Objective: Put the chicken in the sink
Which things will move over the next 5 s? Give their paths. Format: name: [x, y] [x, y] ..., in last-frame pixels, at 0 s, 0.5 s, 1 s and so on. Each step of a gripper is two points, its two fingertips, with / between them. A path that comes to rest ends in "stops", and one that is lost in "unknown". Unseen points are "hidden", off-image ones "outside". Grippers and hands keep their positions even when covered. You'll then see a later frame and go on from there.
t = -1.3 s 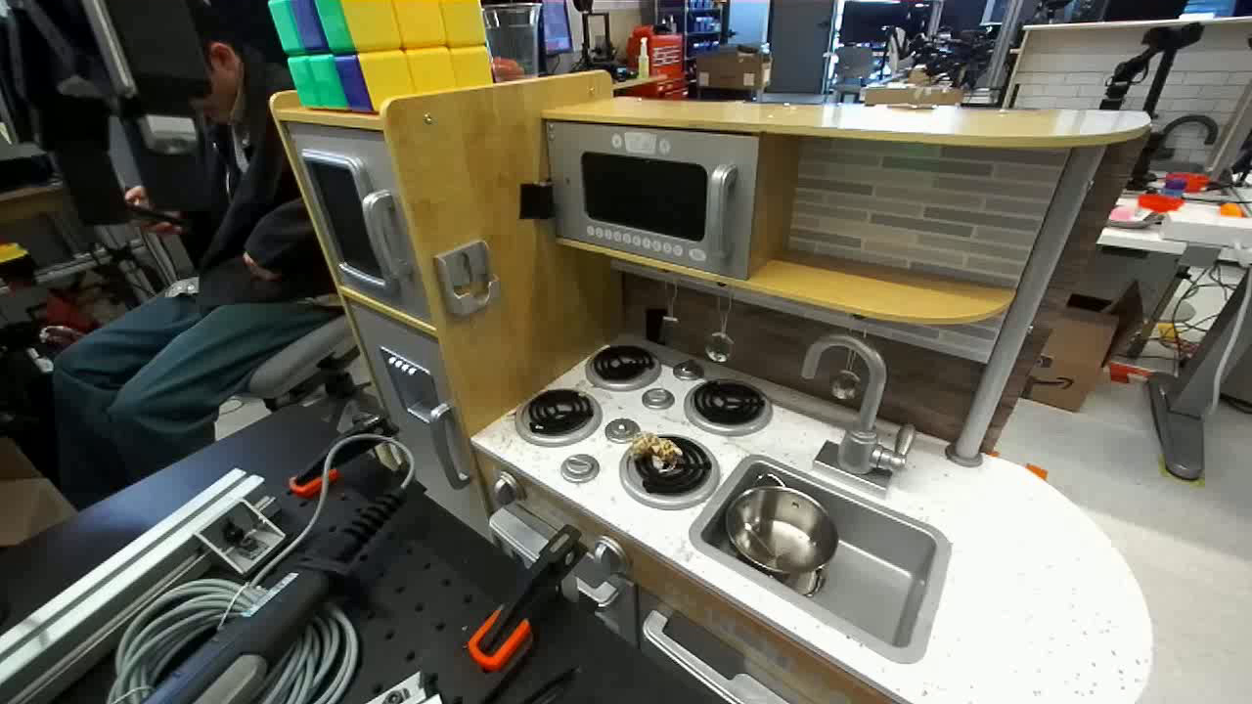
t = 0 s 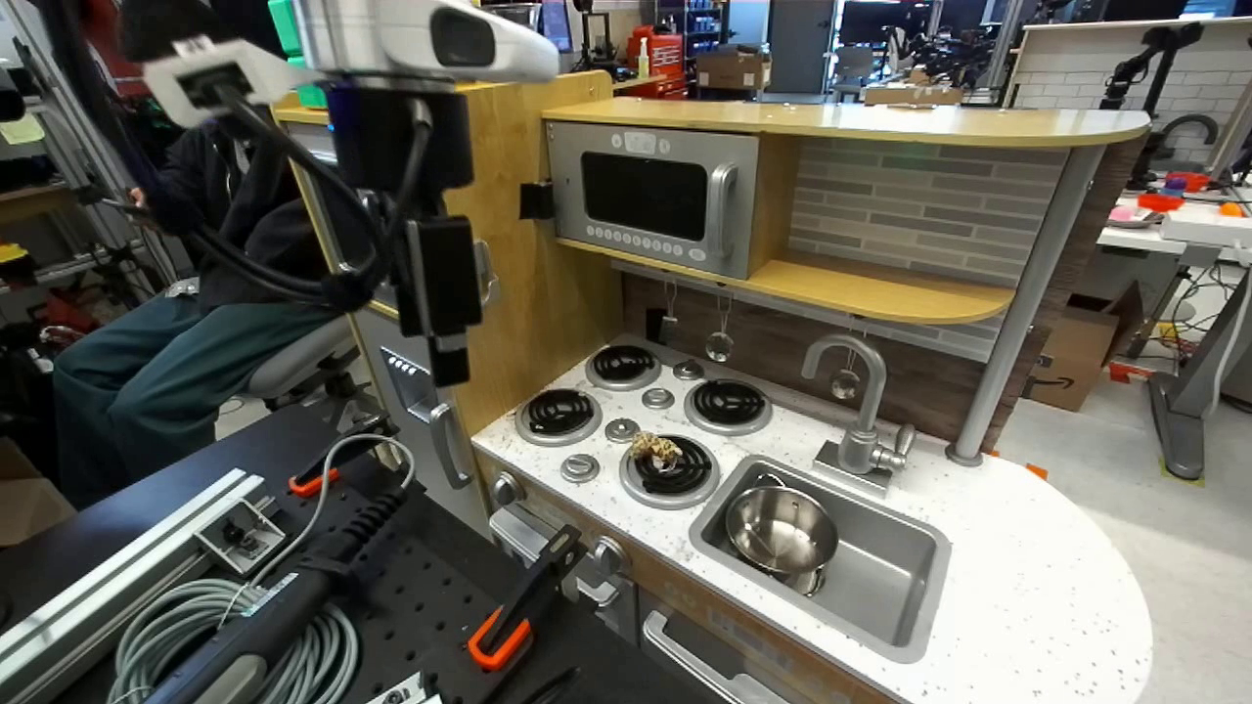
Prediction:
small brown speckled toy chicken: [655, 450] [655, 450] [655, 450] [655, 450] [655, 450] [655, 451] [659, 448] [684, 451] [760, 494] [769, 517] [778, 539]
gripper: [454, 381]/[422, 337] [503, 410]/[476, 362] [543, 418]/[527, 365] [602, 471]/[601, 419] [645, 477]/[647, 430] [640, 469]/[640, 426] [643, 457]/[643, 437] [668, 447]/[668, 441] [747, 492]/[749, 485] [751, 489]/[763, 461] [711, 413]/[727, 362]

